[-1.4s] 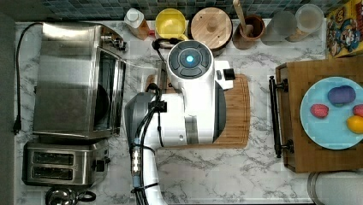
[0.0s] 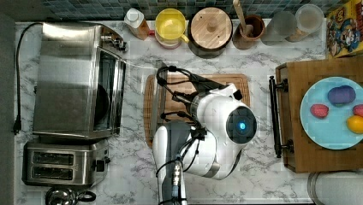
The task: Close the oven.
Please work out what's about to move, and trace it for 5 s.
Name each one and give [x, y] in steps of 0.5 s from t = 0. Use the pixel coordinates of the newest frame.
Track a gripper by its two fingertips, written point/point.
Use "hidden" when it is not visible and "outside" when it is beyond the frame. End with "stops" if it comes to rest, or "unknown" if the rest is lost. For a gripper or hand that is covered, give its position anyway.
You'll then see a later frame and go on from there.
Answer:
glass toaster oven door: [142, 99] [142, 99] [142, 99] [142, 99] [142, 99] [142, 99] [142, 99] [142, 98] [139, 97] [134, 96] [127, 94]
gripper: [190, 99]/[186, 97] [188, 111]/[183, 111] [185, 115]/[181, 114] [180, 116]/[177, 115] [177, 112]/[174, 111] [169, 108]/[166, 108] [168, 106]/[165, 105] [168, 106]/[164, 106] [161, 105]/[157, 104] [151, 100]/[146, 100] [140, 99]/[135, 99]

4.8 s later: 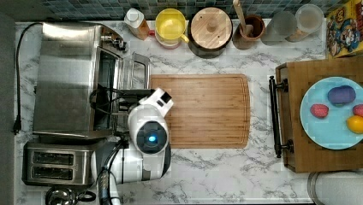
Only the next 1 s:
glass toaster oven door: [132, 95] [121, 93] [114, 92]
gripper: [144, 99]/[139, 100] [131, 103]/[126, 103] [110, 100]/[105, 100]

